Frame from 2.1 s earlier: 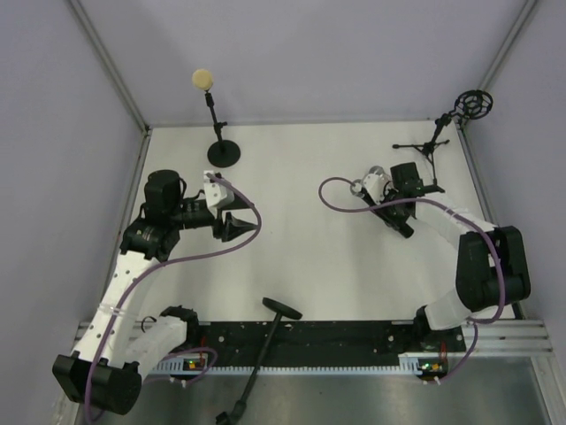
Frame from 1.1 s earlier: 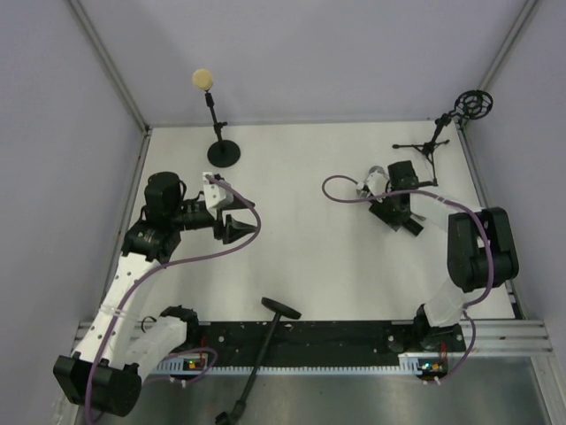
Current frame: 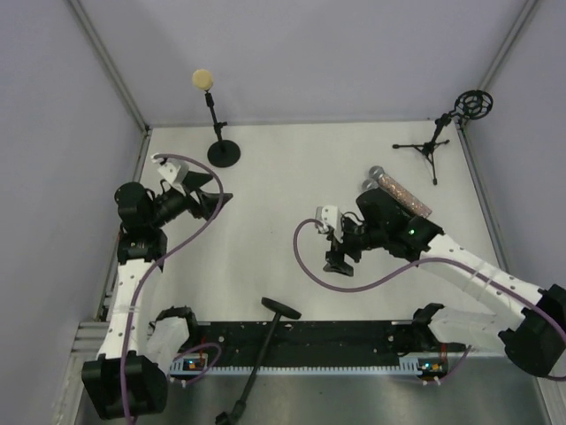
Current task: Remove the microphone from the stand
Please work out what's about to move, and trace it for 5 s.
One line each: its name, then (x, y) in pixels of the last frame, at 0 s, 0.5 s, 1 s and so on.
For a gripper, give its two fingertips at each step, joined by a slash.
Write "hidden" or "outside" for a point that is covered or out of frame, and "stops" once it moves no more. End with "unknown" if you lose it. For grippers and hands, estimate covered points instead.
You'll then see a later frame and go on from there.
black round-base stand with spring clip: (262, 356) (261, 354) (261, 353) (267, 346) (274, 318) (275, 285) (269, 260) (271, 241) (283, 224) (294, 209) (302, 205)
robot's left gripper: (213, 176)/(232, 193) (204, 173)/(224, 188) (201, 172)/(222, 187) (201, 171)/(221, 186) (202, 172)/(223, 187) (211, 170)/(227, 190) (216, 172)/(229, 196) (216, 175)/(230, 201) (216, 176)/(230, 202) (217, 177)/(231, 203) (221, 180)/(234, 206)
robot's right gripper: (324, 268)/(327, 240) (289, 305)/(286, 279) (283, 313)/(283, 288) (282, 296)/(282, 291) (292, 273)/(293, 269) (298, 262)/(299, 259) (295, 241)/(296, 240) (294, 237)/(296, 236) (301, 229)/(305, 228) (306, 220)/(317, 215) (316, 199)/(328, 190)

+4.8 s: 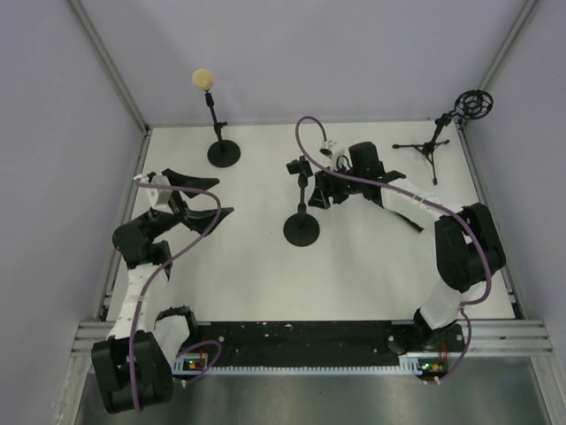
robot's left gripper: (218, 180)/(232, 206) (240, 180)/(250, 206) (265, 182)/(270, 206) (277, 192)/(281, 217) (286, 201)/(286, 225) (296, 209)/(292, 226) (298, 220)/(297, 226) (301, 197)/(303, 203) (300, 196)/(306, 215) (303, 205)/(303, 231) (310, 219)/(300, 246)
robot's right gripper: (310, 203)/(322, 195) (325, 203)/(336, 187) (305, 206)/(312, 185) (293, 203)/(298, 194) (290, 202)/(290, 201) (287, 205)/(287, 204) (287, 208)/(287, 207) (296, 185)/(296, 184) (302, 182)/(303, 181) (291, 196)/(291, 195) (291, 194)/(291, 193)

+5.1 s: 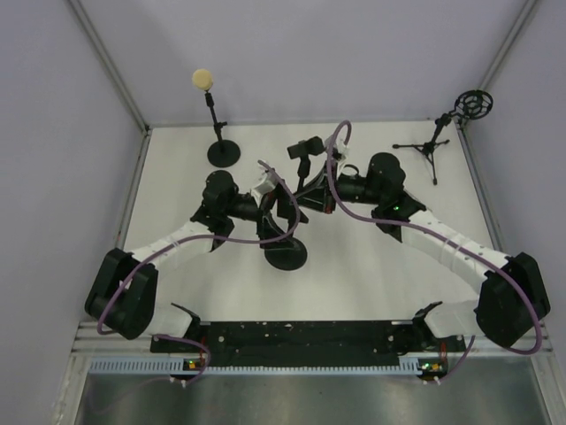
black round-base stand with spring clip: (294, 209) (300, 203) (301, 204) (301, 206) (302, 208) (301, 206) (311, 198) (327, 194) (326, 198) stops
robot's left gripper: (309, 222)/(300, 246) (301, 208)/(297, 230) (293, 201)/(286, 230) (298, 200)/(295, 227) (314, 225)/(303, 250) (308, 217)/(299, 241) (296, 206)/(289, 229) (278, 192)/(276, 223) (275, 189)/(274, 222) stops
robot's right gripper: (291, 197)/(291, 196) (297, 192)/(297, 191) (322, 177)/(323, 176) (299, 200)/(299, 199) (295, 200)/(295, 198) (300, 196)/(300, 194) (310, 183)/(311, 181) (322, 184)/(323, 183) (318, 188)/(324, 181) (319, 180)/(324, 173) (320, 179)/(323, 175)

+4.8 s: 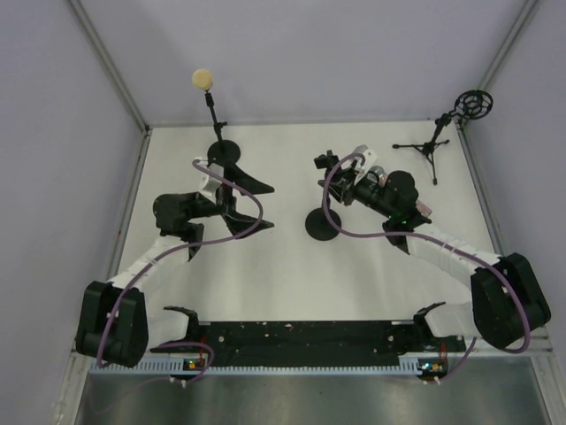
black round-base stand with spring clip: (325, 199) (327, 201) (328, 204) (329, 207) (330, 208) (331, 210) (332, 210) (332, 208) (332, 207) (368, 180) (443, 174)
robot's right gripper: (321, 179)/(324, 175) (325, 179)/(329, 175) (325, 185)/(328, 181) (323, 194)/(328, 187) (328, 193)/(334, 187) (329, 196)/(331, 192) (327, 205)/(334, 196) (327, 202)/(332, 196) (328, 200)/(332, 195) (349, 181)/(353, 178) (438, 156)/(445, 155)

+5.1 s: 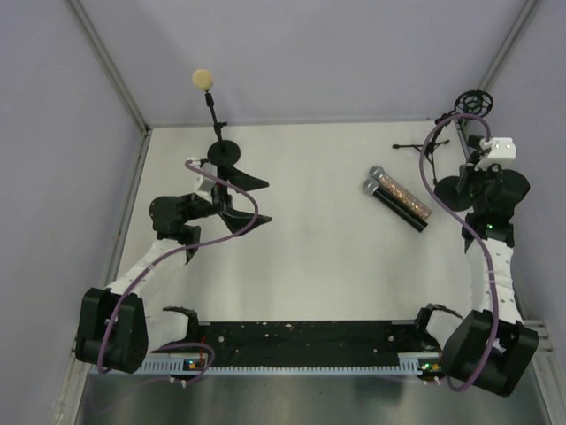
black round-base stand with spring clip: (466, 175) (473, 192) stops
cream yellow microphone: (203, 80) (203, 80) (203, 80) (203, 80) (203, 80) (203, 80) (203, 80) (203, 80) (207, 84) (238, 119) (277, 172)
black round-base stand with ring holder: (218, 133) (218, 133) (218, 133) (218, 133) (218, 133) (218, 133) (218, 133) (218, 133) (222, 136) (246, 179) (266, 231)
robot's left gripper: (268, 183)/(271, 216) (268, 183)/(271, 215) (268, 183)/(271, 215) (266, 182)/(271, 214) (240, 159)/(262, 179) (200, 150)/(229, 157) (202, 117)/(228, 126) (210, 104)/(228, 112) (219, 110)/(220, 110) (246, 147)/(247, 149) (279, 212)/(279, 215)
robot's right gripper: (463, 166)/(471, 166) (473, 185)/(480, 187) (472, 182)/(479, 184) (463, 182)/(488, 187) (460, 193)/(497, 192) (451, 195)/(492, 186) (439, 173)/(478, 161) (433, 172)/(466, 162) (432, 168)/(464, 158) (400, 172)/(425, 152) (343, 195)/(349, 164)

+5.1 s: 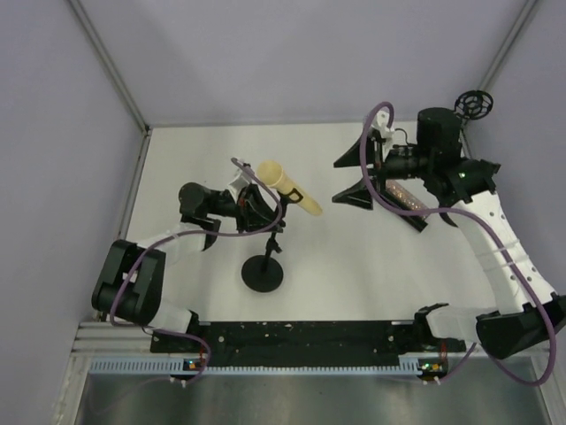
cream yellow microphone: (288, 188) (301, 206) (305, 209) (305, 210) (306, 209) (307, 205) (309, 202) (314, 203) (318, 203) (319, 201) (320, 196)
black round-base stand with ring holder: (271, 245) (280, 262) (283, 264) (283, 262) (283, 258) (285, 254) (287, 250) (287, 249) (286, 249) stops
robot's left gripper: (285, 225)/(284, 228) (297, 246)/(296, 249) (298, 246)/(297, 249) (299, 245)/(297, 248) (298, 227)/(293, 244) (301, 212)/(294, 242) (304, 214)/(302, 232) (306, 220)/(306, 226) (307, 218)/(307, 225) (307, 217)/(307, 224) (304, 213)/(304, 220)
robot's right gripper: (331, 198)/(333, 166) (309, 217)/(302, 186) (296, 219)/(290, 200) (294, 215)/(290, 204) (298, 214)/(297, 201) (295, 204)/(296, 193) (295, 200)/(297, 189) (298, 199)/(301, 189) (307, 198)/(310, 188) (311, 195)/(313, 186) (319, 184)/(322, 176)

